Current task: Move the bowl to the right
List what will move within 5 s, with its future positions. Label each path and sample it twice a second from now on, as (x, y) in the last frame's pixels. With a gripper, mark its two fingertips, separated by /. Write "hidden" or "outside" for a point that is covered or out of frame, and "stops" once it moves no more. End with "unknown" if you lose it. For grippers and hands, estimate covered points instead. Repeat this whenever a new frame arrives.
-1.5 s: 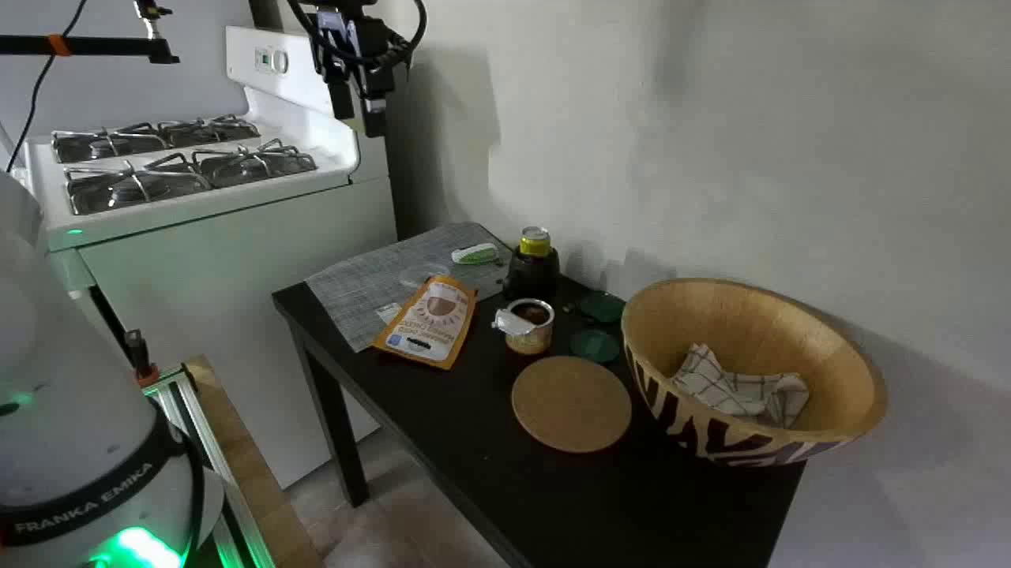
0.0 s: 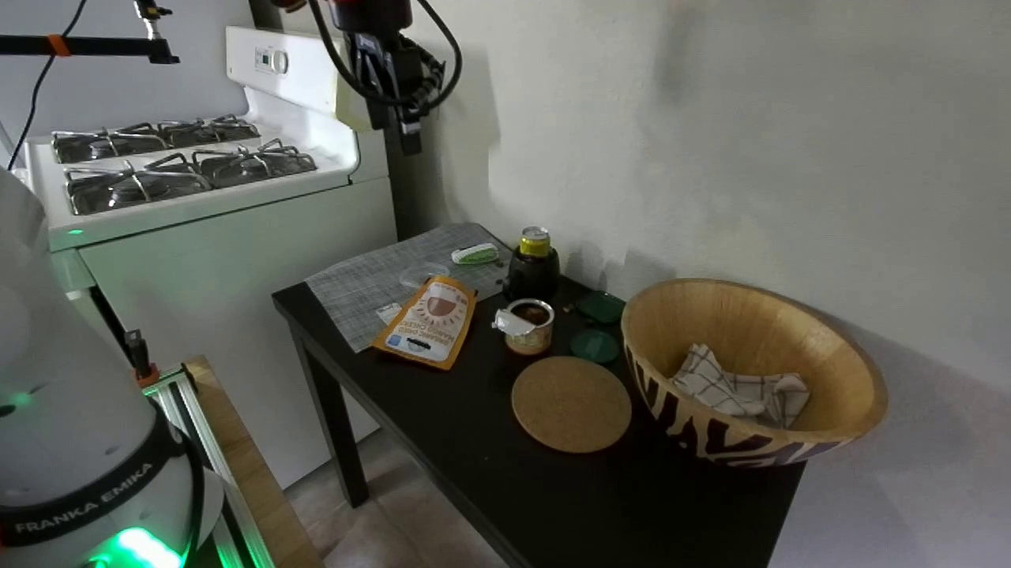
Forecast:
clear plastic bowl: (425, 279) (425, 279) (425, 279) (425, 279) (425, 279) (425, 279) (425, 279) (425, 279) (424, 277) (426, 267) (436, 252)
gripper: (415, 154)/(385, 131) (436, 192)/(397, 173) (425, 204)/(382, 186) (424, 204)/(379, 194) (422, 233)/(380, 228) (419, 254)/(380, 248) (418, 253)/(379, 248) (427, 259)/(391, 254) (421, 270)/(405, 267) (411, 263)/(407, 263) (427, 238)/(423, 237)

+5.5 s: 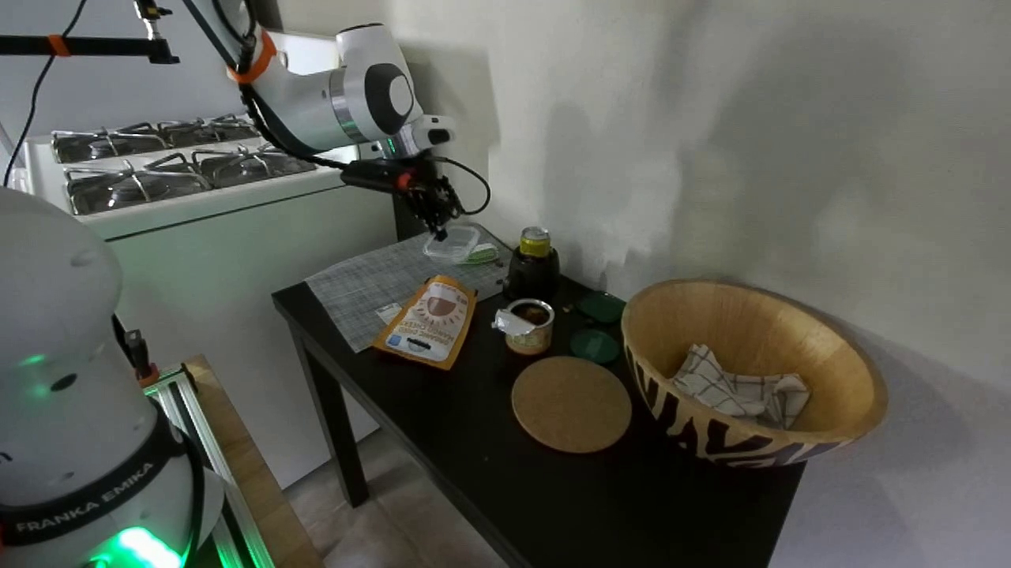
clear plastic bowl: (452, 243) (466, 299) (474, 338) (497, 371) (532, 382) (535, 392) (531, 404) (535, 418) (569, 391) (570, 384) (562, 391)
gripper: (443, 237)/(440, 236) (452, 301)/(450, 299) (473, 308)/(470, 306) (488, 356)/(485, 353) (531, 364)/(527, 362) (527, 360)/(523, 357) (519, 383)/(515, 381) (510, 406)/(505, 404) (555, 376)/(550, 375) (548, 367)/(543, 366) (547, 366)/(546, 366)

